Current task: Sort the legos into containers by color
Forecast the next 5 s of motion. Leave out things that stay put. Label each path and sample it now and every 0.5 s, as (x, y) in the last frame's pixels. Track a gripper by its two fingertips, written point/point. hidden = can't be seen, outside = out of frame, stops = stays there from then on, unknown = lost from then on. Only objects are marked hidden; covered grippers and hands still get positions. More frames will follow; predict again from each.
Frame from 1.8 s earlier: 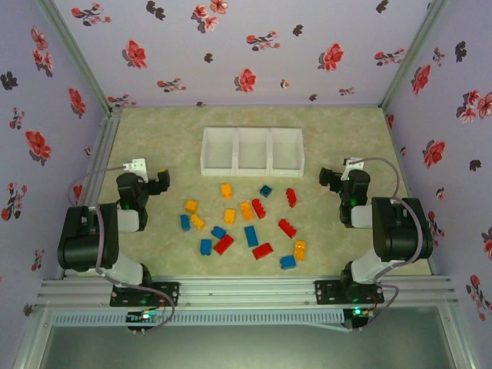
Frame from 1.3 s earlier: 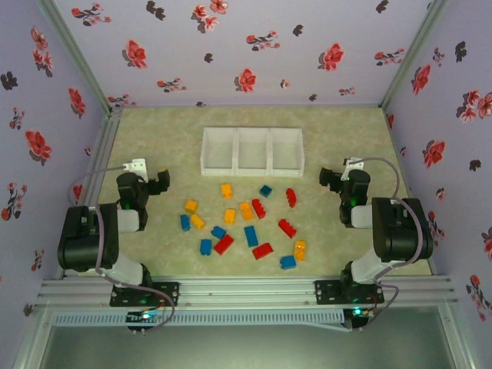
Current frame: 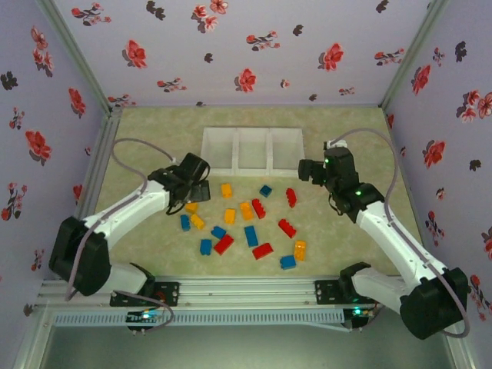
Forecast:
small yellow lego brick: (191, 206) (191, 206) (192, 206) hidden hidden hidden (219, 148) stops
robot's left gripper: (173, 194)/(201, 191) (185, 205)/(206, 210) (189, 208)/(201, 211) (192, 195)/(200, 197) (202, 131)/(211, 132) (206, 134)/(215, 134) (195, 134)/(213, 134) (176, 170)/(197, 168) (179, 176)/(200, 174) stops
robot's right gripper: (306, 163)/(335, 166) (305, 167)/(334, 168) (305, 167)/(334, 169) (305, 170)/(333, 171) (305, 170)/(334, 171) (306, 174)/(335, 174) (302, 177)/(330, 176) (291, 183)/(316, 181) (286, 191)/(305, 190) (286, 193)/(300, 192) (285, 196)/(296, 194)

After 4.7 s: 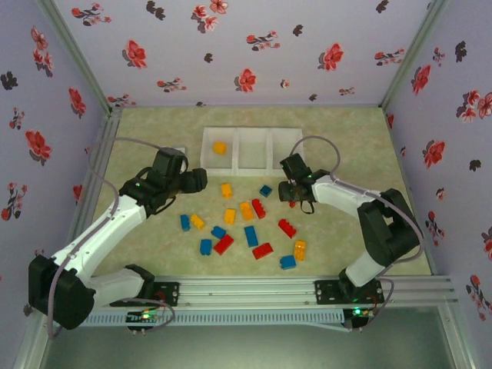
long red lego brick: (291, 198) hidden hidden hidden hidden hidden (254, 147) stops
robot's left gripper: (181, 177)/(202, 175) (181, 178)/(202, 176) (180, 179)/(201, 177) (179, 177)/(200, 175) (176, 181)/(198, 180) (171, 186)/(193, 183) (170, 187)/(192, 184) (166, 212)/(186, 207) (169, 223)/(189, 216) (174, 225)/(189, 221) (176, 224)/(189, 221)
robot's right gripper: (285, 193)/(298, 192) (287, 196)/(295, 195) (287, 181)/(293, 180) (272, 138)/(278, 138) (246, 129)/(252, 128) (242, 134)/(251, 133) (244, 137)/(258, 135) (249, 157)/(264, 154) (249, 169)/(263, 166) (247, 171)/(261, 168) (248, 174)/(262, 170)

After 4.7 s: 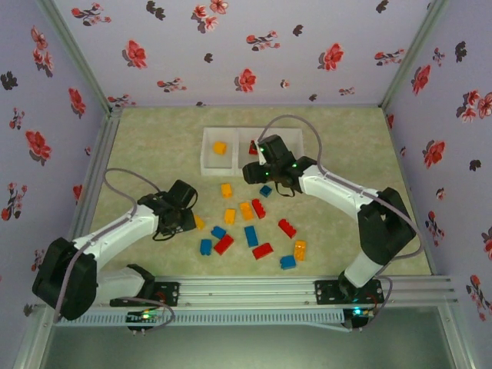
blue lego brick: hidden (185, 222) (185, 222) (184, 222) hidden hidden hidden (289, 149) stops
robot's left gripper: (174, 226)/(188, 223) (177, 223)/(188, 220) (180, 222)/(190, 220) (180, 220)/(186, 219) (196, 162)/(201, 161) (252, 134)/(257, 135) (277, 131)/(283, 131) (260, 144)/(275, 144) (216, 155)/(235, 156) (197, 162)/(216, 162) (196, 165)/(215, 165)
robot's right gripper: (248, 173)/(262, 169) (248, 174)/(262, 170) (247, 174)/(262, 170) (250, 175)/(265, 171) (264, 170)/(280, 166) (292, 169)/(310, 168) (302, 172)/(321, 172) (298, 175)/(316, 174) (278, 195)/(295, 193) (263, 188)/(281, 189) (258, 187)/(276, 192)

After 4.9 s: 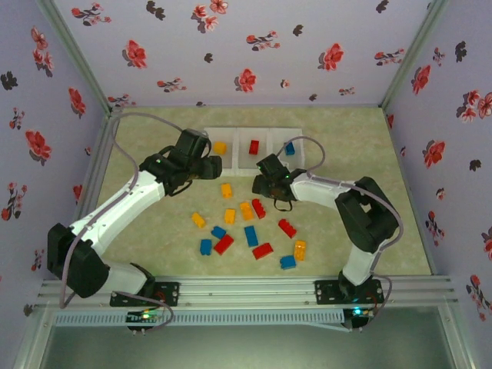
robot's left gripper: (196, 164)/(215, 164) (196, 165)/(215, 165) (196, 165)/(215, 166) (195, 164)/(214, 164) (194, 164)/(213, 164) (197, 165)/(217, 166) (197, 166)/(216, 167) (199, 200)/(217, 200) (191, 224)/(209, 219) (193, 221)/(206, 217) (200, 217)/(206, 215)
robot's right gripper: (259, 187)/(277, 191) (258, 185)/(272, 190) (262, 186)/(268, 189) (271, 164)/(278, 166) (292, 143)/(300, 145) (279, 137)/(296, 140) (280, 138)/(300, 141) (281, 141)/(301, 143) (280, 145)/(300, 146) (281, 151)/(300, 152) (282, 152)/(301, 153)

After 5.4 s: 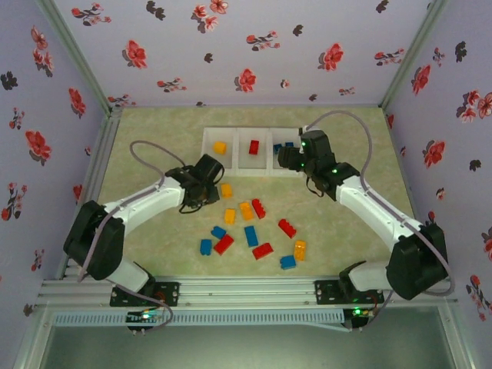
yellow lego brick: hidden hidden (211, 145) (214, 151) (216, 155) stops
long red lego brick: (258, 208) (258, 208) (258, 208) (258, 208) (258, 208) (258, 208) (258, 208) (258, 208) (258, 208) (255, 191) (251, 168)
robot's left gripper: (204, 198)/(209, 196) (207, 157)/(212, 156) (208, 144)/(213, 145) (200, 140)/(211, 141) (196, 140)/(209, 142) (197, 156)/(209, 158) (195, 178)/(208, 180) stops
robot's right gripper: (284, 152)/(303, 154) (290, 158)/(309, 160) (293, 162)/(313, 163) (294, 163)/(314, 165) (292, 166)/(312, 167) (273, 180)/(291, 177) (259, 198)/(274, 194) (256, 206)/(269, 202) (255, 207)/(264, 204) (257, 206)/(262, 204) (250, 157)/(255, 155)

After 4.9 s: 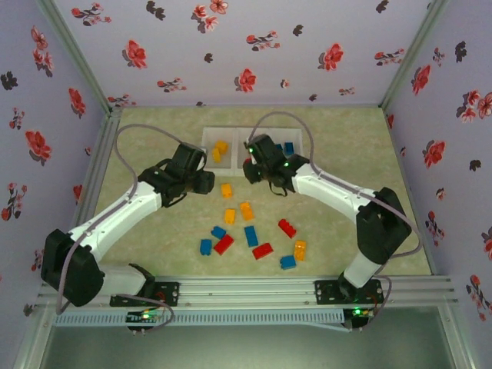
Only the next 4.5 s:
robot's left gripper: (197, 177)/(209, 179) (198, 178)/(212, 180) (196, 178)/(210, 180) (195, 179)/(212, 181) (205, 184)/(221, 184) (219, 185)/(233, 183) (218, 189)/(232, 188) (220, 190)/(230, 190) (218, 188)/(226, 189) (205, 160)/(213, 160)
robot's right gripper: (250, 169)/(255, 167) (251, 131)/(256, 131) (242, 132)/(253, 132) (248, 139)/(261, 140) (266, 145)/(281, 145) (274, 161)/(291, 160) (276, 162)/(293, 161) (277, 162)/(293, 161) stops

